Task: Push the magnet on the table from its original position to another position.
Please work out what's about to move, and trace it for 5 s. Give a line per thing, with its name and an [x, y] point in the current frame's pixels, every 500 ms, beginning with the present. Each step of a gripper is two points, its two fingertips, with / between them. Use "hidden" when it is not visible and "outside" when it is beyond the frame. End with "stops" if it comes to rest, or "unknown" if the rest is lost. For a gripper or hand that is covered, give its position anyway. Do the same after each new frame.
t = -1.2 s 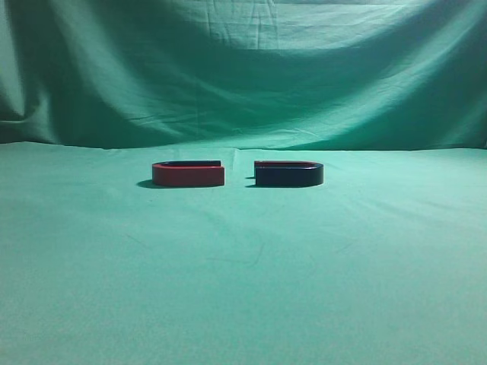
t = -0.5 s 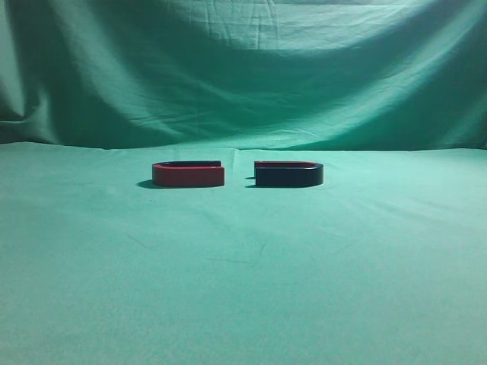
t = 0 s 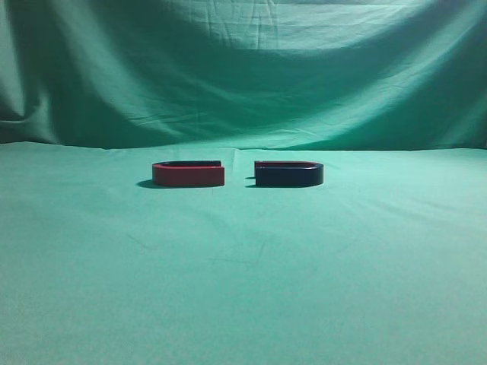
dark blue and red horseshoe magnet: [288, 173] [288, 173] [288, 173] [288, 173] [288, 173] [288, 173] [288, 173] [270, 173] [256, 173] stops
robot's right gripper: outside outside outside outside [412, 59]/[412, 59] [356, 128]/[356, 128] [344, 176]/[344, 176] [307, 172]/[307, 172] [305, 157]/[305, 157] [308, 40]/[308, 40] outside

